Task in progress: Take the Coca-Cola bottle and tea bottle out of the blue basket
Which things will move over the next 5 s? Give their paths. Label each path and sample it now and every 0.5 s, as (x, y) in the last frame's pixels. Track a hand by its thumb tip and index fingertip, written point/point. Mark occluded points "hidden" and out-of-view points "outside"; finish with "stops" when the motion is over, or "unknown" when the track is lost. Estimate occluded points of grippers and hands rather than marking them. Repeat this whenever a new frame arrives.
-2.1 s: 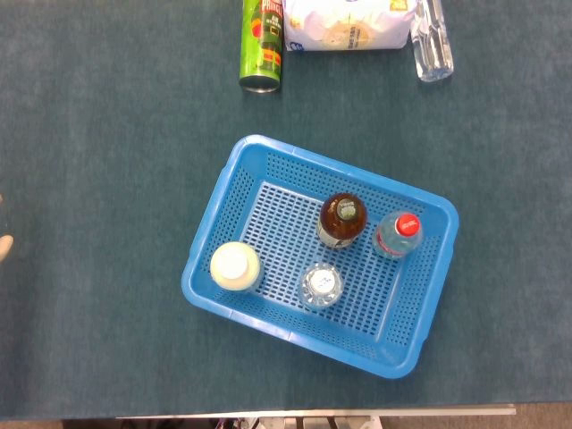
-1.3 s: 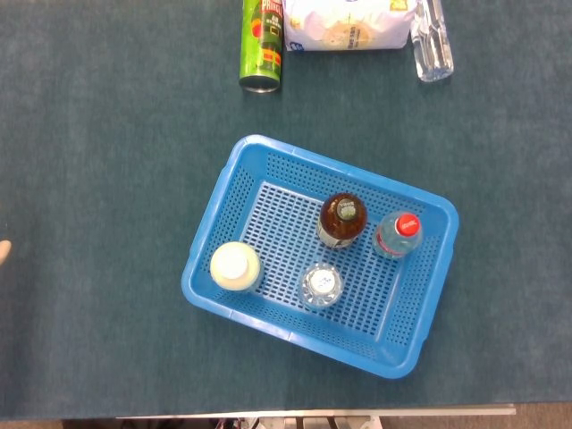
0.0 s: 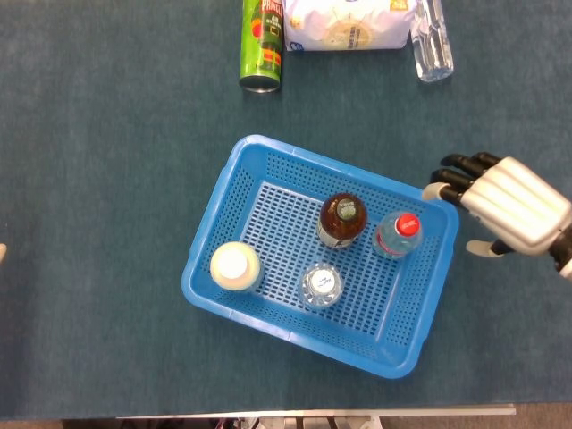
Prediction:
clear Coca-Cola bottle with red cap: (397, 235) (397, 235) (397, 235) (397, 235) (396, 233) (396, 230) (399, 213) (451, 200) (504, 217) (522, 240) (539, 221)
left robot hand: (4, 247)/(0, 208) (2, 248)/(0, 210) (0, 250)/(0, 212) outside outside outside (5, 247)/(0, 209) (18, 242)/(9, 206) (29, 241)/(21, 204) (32, 240)/(24, 206) (33, 240)/(24, 208)
right robot hand: (469, 246)/(425, 196) (441, 240)/(394, 196) (427, 248)/(380, 205) (418, 247)/(376, 209) (412, 235)/(386, 213) (414, 231)/(391, 209) (423, 219)/(401, 195) (476, 215)/(458, 189) (531, 231)/(517, 202) (548, 253)/(539, 223) (536, 263)/(511, 197)

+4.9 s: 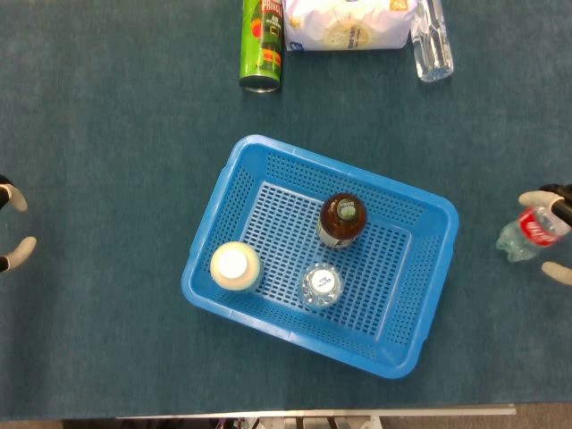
clear Coca-Cola bottle with red cap: (537, 228) (548, 196) stops
left robot hand: (33, 240)/(24, 208) (31, 240)/(22, 207) (24, 243)/(13, 211) (16, 248)/(5, 215) (15, 248)/(3, 217) (14, 248)/(3, 216) (14, 248)/(3, 217) (11, 251)/(0, 219) stops
right robot hand: (545, 266)/(522, 200) (500, 248)/(467, 185) (406, 247)/(353, 198) (389, 244)/(333, 201) (379, 245)/(321, 203) (371, 249)/(311, 209) (369, 247)/(309, 208) (364, 243)/(306, 204) (363, 242)/(308, 205) (363, 242)/(319, 208) (364, 241)/(325, 208)

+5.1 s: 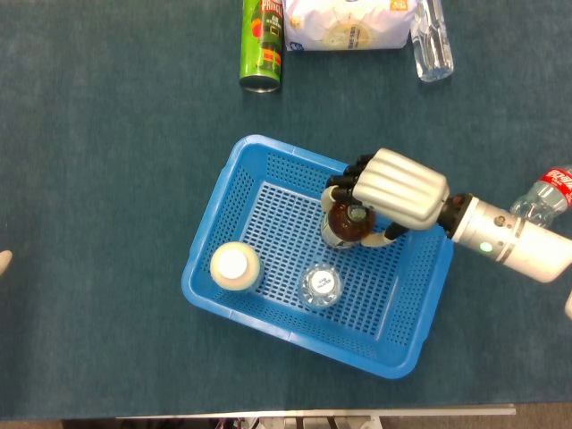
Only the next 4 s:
brown tea bottle: (348, 223) (349, 219) (356, 210) (388, 195) (438, 174) (471, 169) (488, 182) (487, 186) (489, 189)
left robot hand: (9, 253)/(0, 222) (13, 251)/(3, 220) (24, 245)/(14, 213) (38, 240)/(29, 209) (45, 241)/(37, 208) stops
right robot hand: (364, 240)/(326, 207) (366, 238)/(330, 201) (375, 232)/(339, 194) (407, 223)/(373, 180) (455, 203)/(427, 156) (484, 197)/(460, 148) (497, 209)/(474, 159) (505, 208)/(476, 151) (513, 202)/(480, 132)

